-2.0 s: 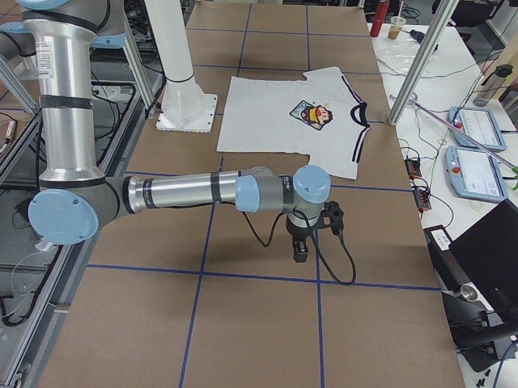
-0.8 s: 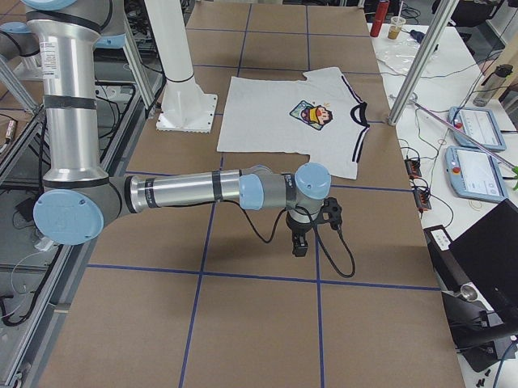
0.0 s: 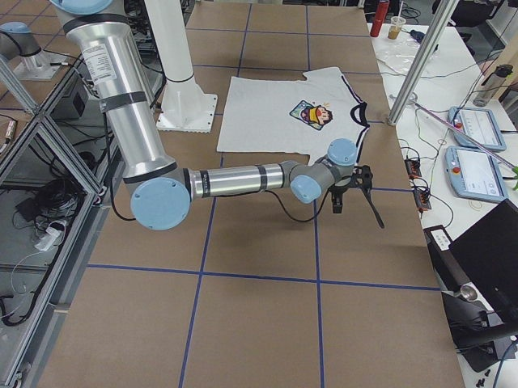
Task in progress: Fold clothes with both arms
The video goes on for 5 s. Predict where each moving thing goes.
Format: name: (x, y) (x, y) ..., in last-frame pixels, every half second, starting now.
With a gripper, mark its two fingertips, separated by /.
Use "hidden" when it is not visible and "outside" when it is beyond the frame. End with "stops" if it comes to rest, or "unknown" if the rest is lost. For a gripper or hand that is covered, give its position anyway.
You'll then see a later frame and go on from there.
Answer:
robot's right gripper: (334, 188)/(335, 210) (348, 166)/(347, 185) (354, 165)/(352, 182) (356, 166)/(354, 180) (355, 171)/(354, 180) (355, 176)/(355, 176) (356, 166)/(356, 166) (349, 144)/(349, 144) (350, 134)/(350, 134) (352, 134)/(352, 134) (349, 118)/(348, 126)

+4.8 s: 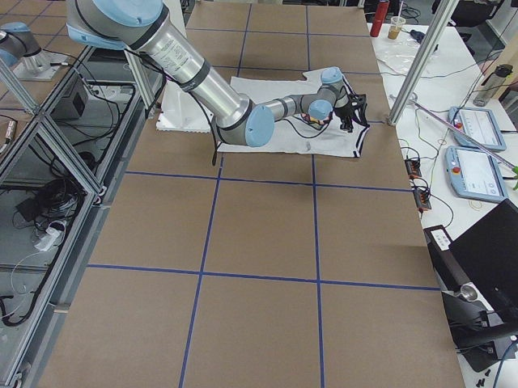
robot's left gripper: outside (315, 4)/(314, 8) (324, 37)/(325, 41) (333, 59)/(334, 65) (334, 67)/(335, 71) (335, 69)/(335, 70) (338, 69)/(338, 69) (336, 89)/(336, 89) (341, 94)/(341, 94) (343, 92)/(344, 94) (331, 84)/(332, 87)
robot's right gripper: (351, 129)/(350, 132) (341, 108)/(337, 124) (313, 107)/(309, 126) (308, 108)/(303, 127) (308, 110)/(304, 129) (309, 109)/(304, 128) (309, 109)/(304, 128) (309, 110)/(304, 129) (309, 111)/(304, 130) (309, 112)/(304, 130) (293, 117)/(288, 133)

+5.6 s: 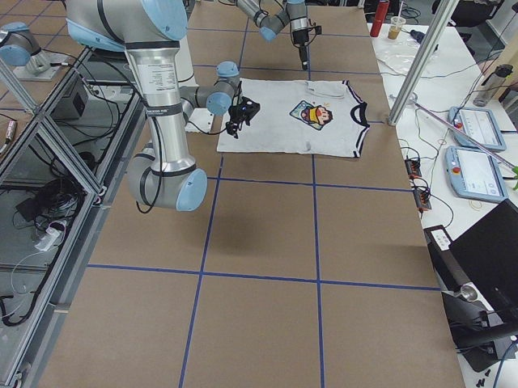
robot's left gripper: (304, 69)/(305, 70) (284, 58)/(284, 59) (282, 58)/(283, 59) (282, 58)/(283, 59) (282, 58)/(283, 59) (271, 66)/(274, 68) (245, 70)/(249, 73) (233, 72)/(238, 78) (228, 76)/(231, 81) stops
robot's right gripper: (247, 127)/(237, 138) (229, 139)/(215, 149) (227, 142)/(213, 151) (225, 145)/(212, 154) (221, 147)/(217, 150) (220, 145)/(220, 146) stops

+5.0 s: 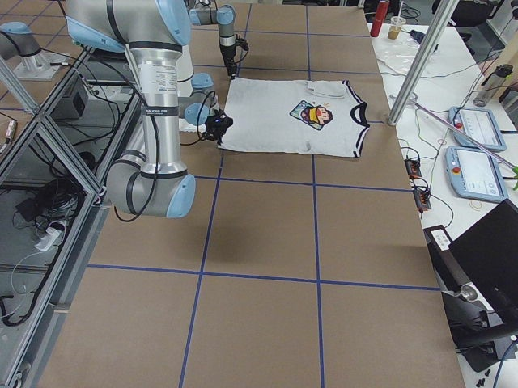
white printed t-shirt: (293, 117) (293, 117) (293, 117) (293, 116) (294, 116) (298, 116) (307, 116) (317, 117) (320, 118) stops
robot's left gripper: (230, 76)/(233, 80) (231, 77)/(234, 80) (233, 77)/(233, 77) (230, 70)/(230, 70) (229, 62)/(229, 62) (257, 60)/(257, 60) (297, 63)/(297, 63) (321, 66)/(321, 66) (331, 70)/(331, 70) (335, 72)/(335, 72) (339, 74)/(339, 74)
robot's right gripper: (220, 144)/(220, 144) (220, 144)/(220, 145) (220, 144)/(220, 144) (217, 142)/(217, 143) (221, 136)/(221, 136) (250, 129)/(249, 130) (292, 132)/(292, 132) (324, 136)/(324, 136) (341, 136)/(341, 136) (349, 140)/(349, 140) (351, 144)/(351, 144)

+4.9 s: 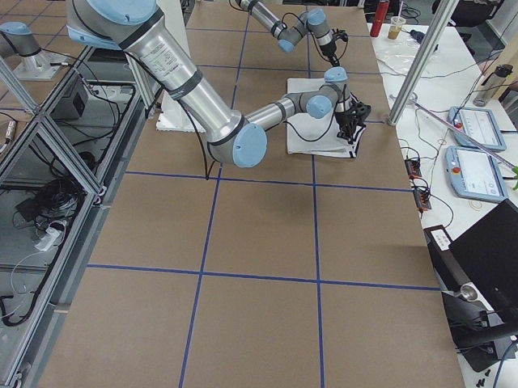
white printed t-shirt: (323, 118) (323, 118) (324, 118) (324, 118) (324, 118) (324, 118) (324, 118) (324, 118) (315, 121) (297, 128) (277, 132)
robot's left gripper: (338, 73)/(338, 73) (340, 74)/(340, 74) (340, 74)/(340, 74) (340, 71)/(343, 73) (340, 70)/(342, 73) (339, 70)/(341, 73) (339, 70)/(341, 73) (339, 70)/(341, 73) (338, 69)/(340, 72) (326, 68)/(328, 70) (306, 67)/(308, 68)
robot's right gripper: (351, 143)/(351, 144) (351, 146)/(351, 147) (353, 146)/(352, 147) (358, 138)/(351, 148) (324, 135)/(314, 148) (300, 141)/(288, 153) (295, 145)/(284, 156) (292, 149)/(289, 152) (291, 145)/(291, 146) (253, 136)/(253, 136) (197, 127)/(196, 127)

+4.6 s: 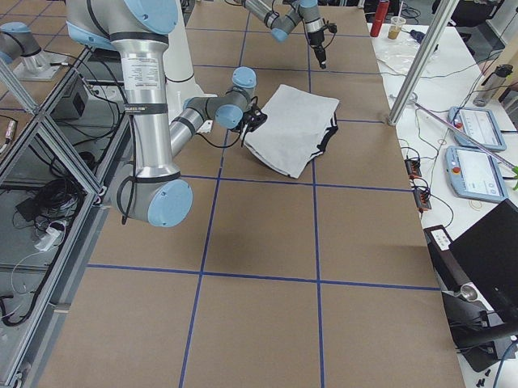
white printed t-shirt: (292, 130) (272, 133) (252, 136) (242, 137) (242, 137) (245, 136) (247, 134) (255, 130) (275, 120) (285, 117) (294, 114)
robot's left gripper: (322, 68)/(324, 69) (300, 68)/(303, 69) (272, 75)/(276, 76) (253, 84)/(257, 85) (249, 90)/(254, 92) (253, 94)/(257, 96) (259, 94)/(261, 95) (273, 89)/(274, 89) (313, 82)/(313, 82) (343, 83)/(343, 83) (345, 81)/(349, 82)
robot's right gripper: (239, 132)/(239, 133) (190, 127)/(189, 127) (209, 125)/(199, 131) (259, 120)/(243, 131) (288, 116)/(273, 129) (291, 112)/(276, 126) (292, 110)/(277, 123) (292, 107)/(277, 121) (292, 108)/(277, 121) (289, 108)/(275, 122) (278, 105)/(266, 119)

